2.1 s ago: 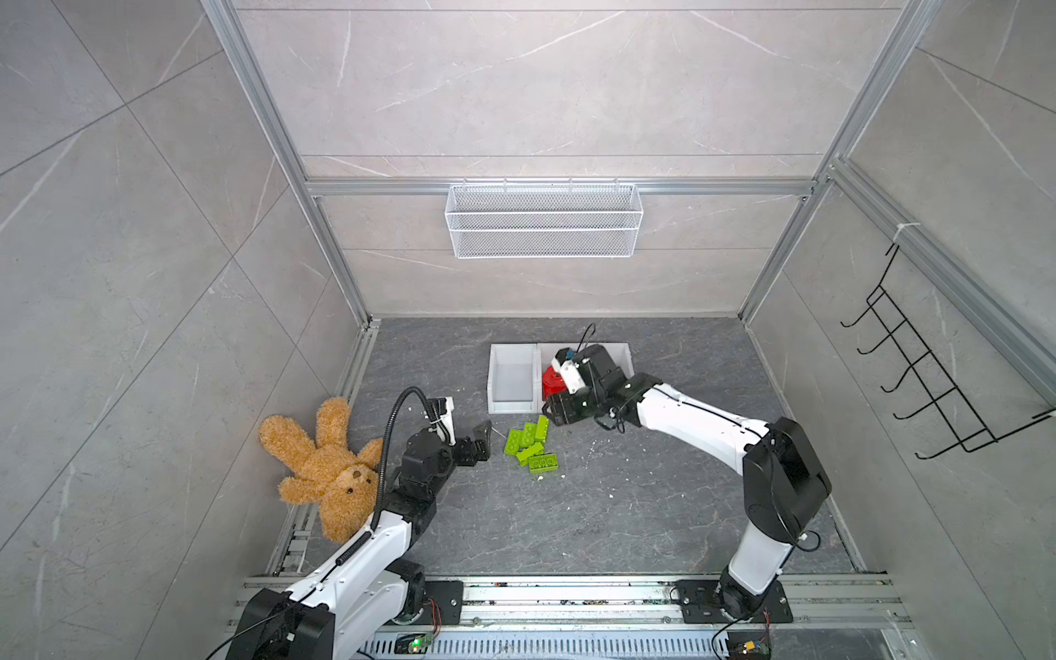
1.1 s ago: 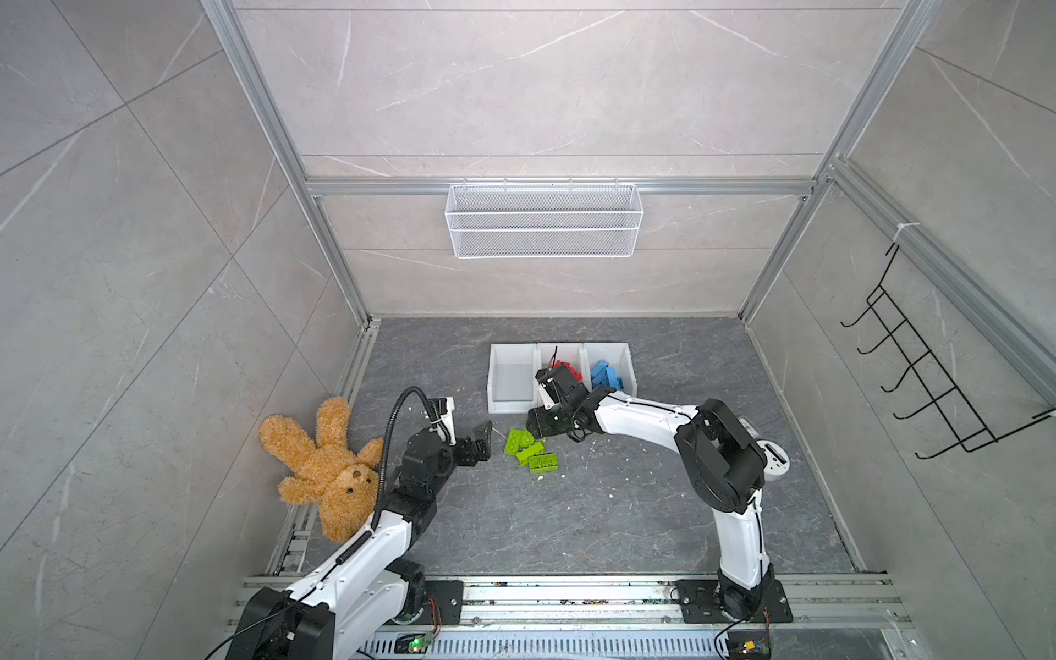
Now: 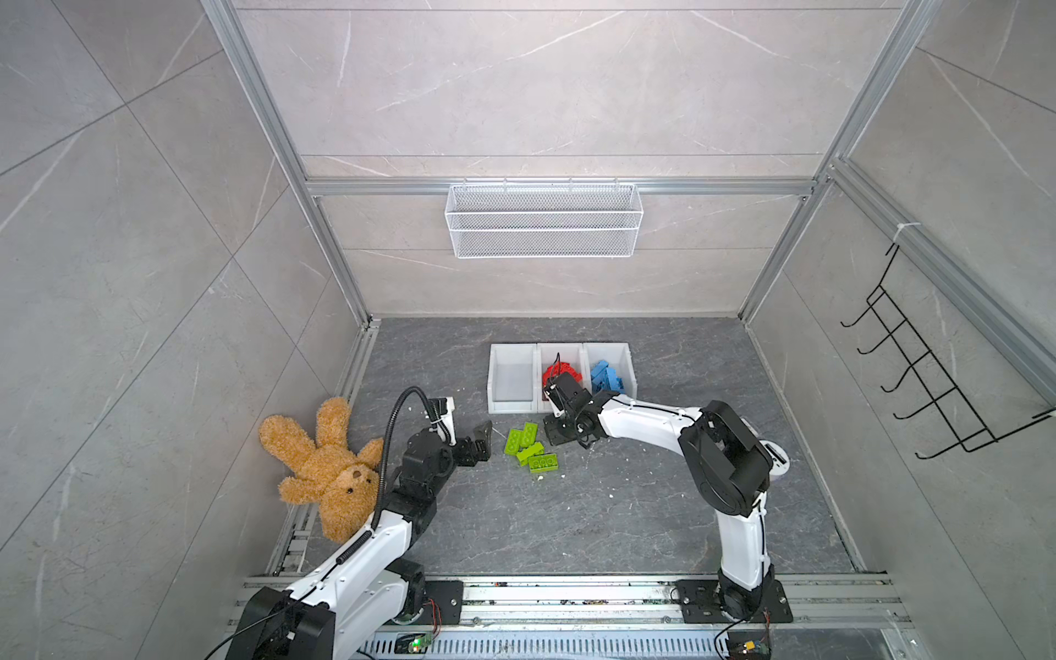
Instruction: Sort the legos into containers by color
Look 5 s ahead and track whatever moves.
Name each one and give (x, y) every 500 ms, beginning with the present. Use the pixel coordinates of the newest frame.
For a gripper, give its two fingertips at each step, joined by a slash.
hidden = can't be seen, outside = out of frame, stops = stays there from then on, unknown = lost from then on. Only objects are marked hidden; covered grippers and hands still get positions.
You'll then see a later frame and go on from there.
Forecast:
green lego brick: hidden (538, 403) (511, 374) stops
right gripper: (546, 422)/(549, 441) (539, 400)/(542, 418) (512, 370)/(515, 389) (502, 371)/(504, 391) (505, 380)/(508, 399) (544, 446)/(559, 464) (546, 475)/(564, 492) (535, 474)/(553, 489) stops

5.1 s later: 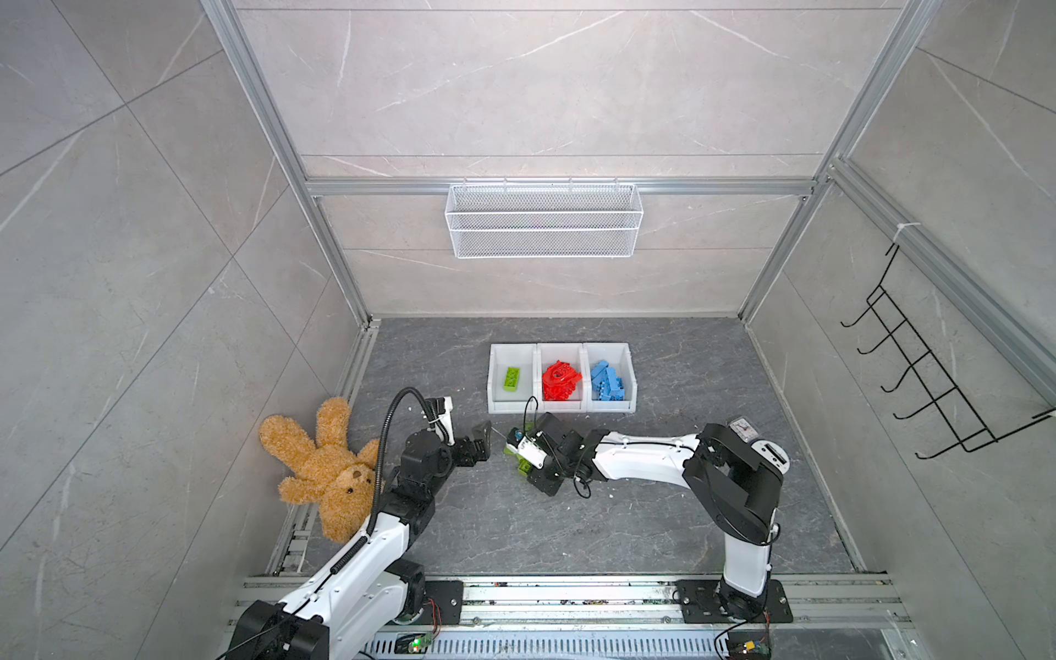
green lego brick: (530, 465) (526, 438) (515, 390) stops
right gripper: (530, 474)/(548, 488) (526, 447)/(543, 462) (512, 396)/(526, 411) (506, 383)/(518, 399) (504, 395)/(516, 414) (507, 420)/(519, 440) (511, 445)/(523, 467) (505, 449)/(518, 470) (510, 450)/(521, 469) (512, 445)/(524, 464) (512, 427)/(523, 448)

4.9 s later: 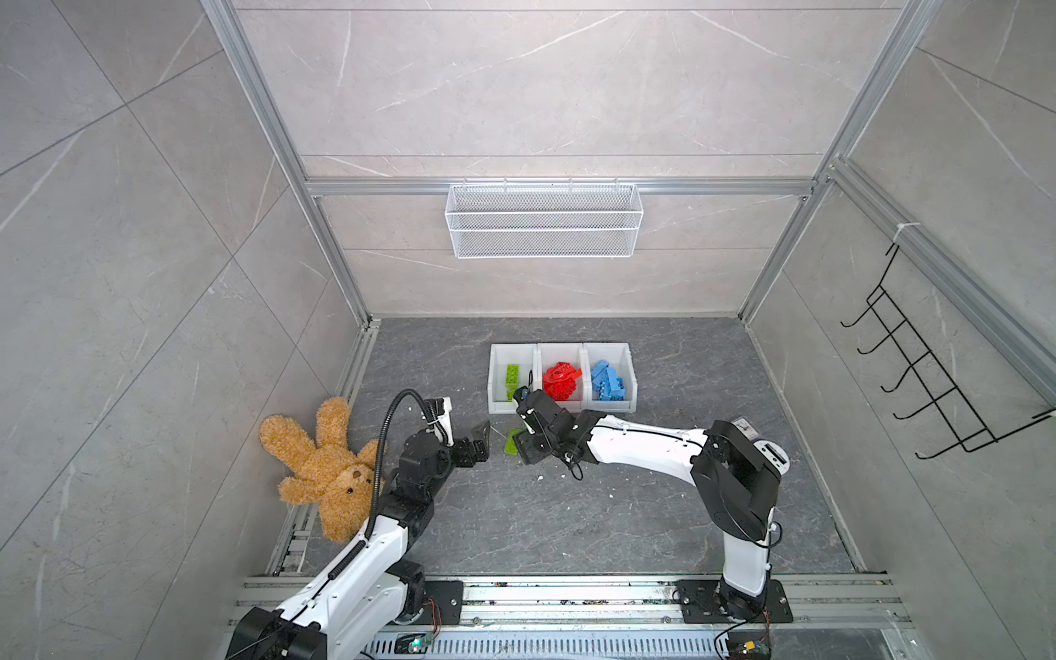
green lego brick: hidden (530, 434) (530, 434) (530, 434) (530, 434) (530, 434) (527, 434) hidden hidden hidden (520, 400)
right gripper: (515, 439)/(526, 460) (500, 381)/(510, 399) (497, 380)/(507, 399) (498, 384)/(508, 403) (526, 428)/(537, 449) (529, 446)/(539, 467) (521, 443)/(531, 464) (521, 441)/(529, 459) (523, 441)/(531, 459) (527, 438)/(535, 458) (520, 416)/(530, 438)

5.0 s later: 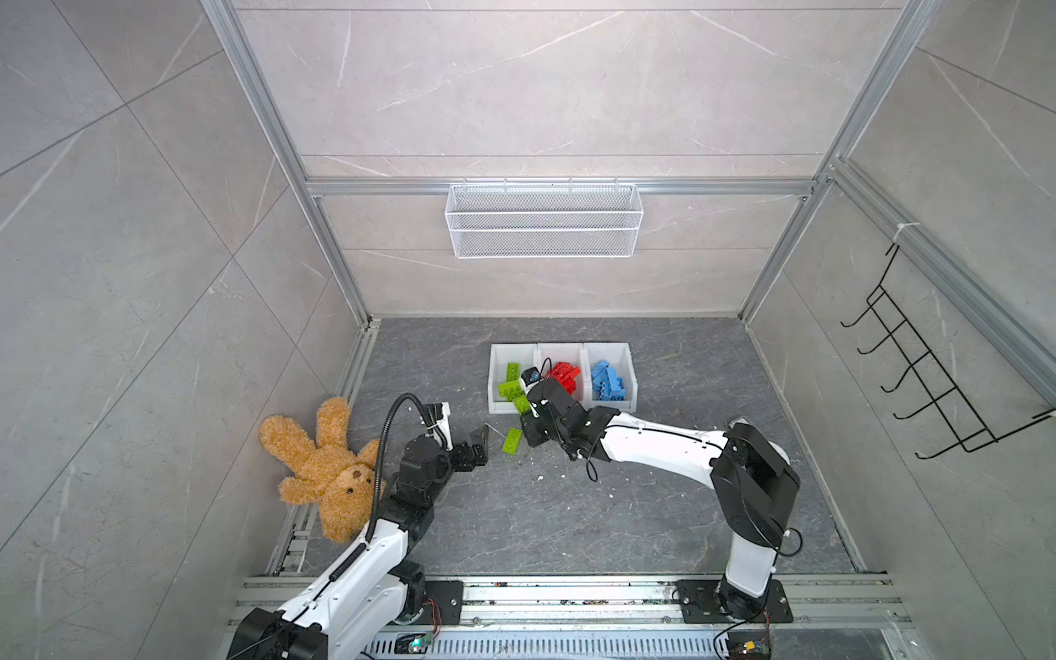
green lego brick: (521, 403) (511, 378) (508, 378) hidden (515, 388) (515, 388) (515, 388) (515, 388) (515, 388) hidden hidden
green lego brick: (513, 442) (513, 442) (513, 442) (513, 442) (513, 442) (513, 442) hidden hidden hidden hidden (502, 378)
left gripper: (487, 424)/(485, 459) (487, 424)/(485, 459) (487, 424)/(485, 459) (487, 424)/(485, 459) (487, 424)/(485, 459) (486, 424)/(484, 459) (485, 424)/(483, 459) (484, 424)/(482, 459) (482, 424)/(482, 459) (468, 418)/(472, 452) (461, 411)/(468, 443)
right gripper: (521, 419)/(531, 441) (510, 388)/(518, 409) (506, 382)/(514, 402) (500, 380)/(510, 401) (508, 408)/(521, 429) (506, 441)/(520, 461) (495, 446)/(506, 467) (492, 440)/(502, 460) (497, 439)/(505, 459) (499, 403)/(507, 423) (497, 373)/(502, 394)

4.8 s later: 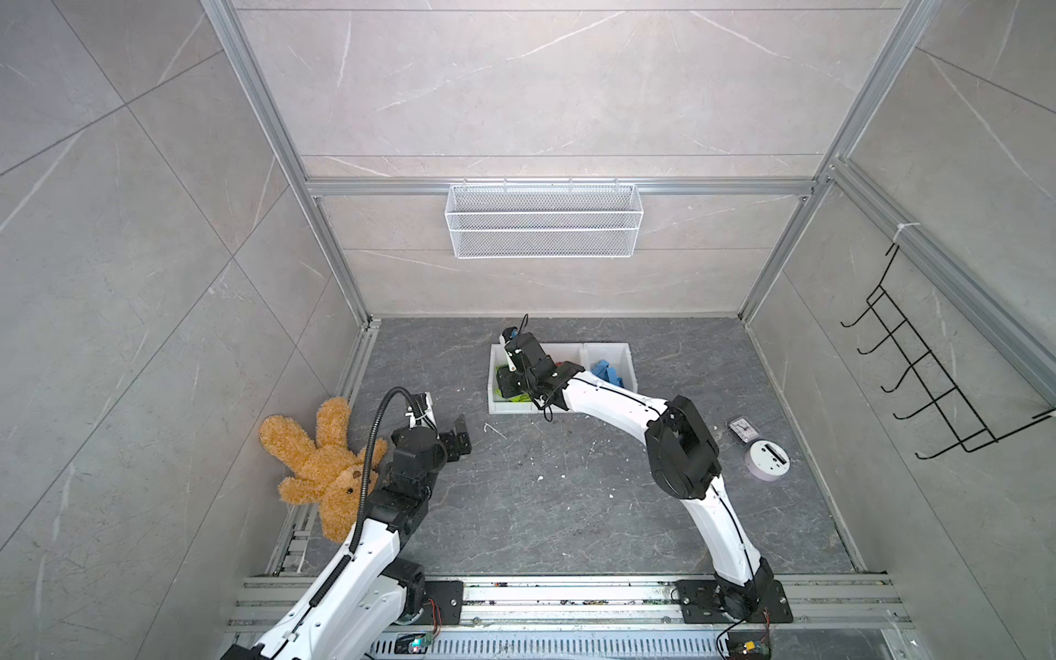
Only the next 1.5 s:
left gripper: (462, 416)/(469, 449) (459, 401)/(467, 432) (450, 405)/(457, 434) (441, 409)/(448, 436)
right gripper: (498, 373)/(503, 394) (495, 373)/(500, 394) (571, 392)/(571, 414) (646, 411)/(643, 433)

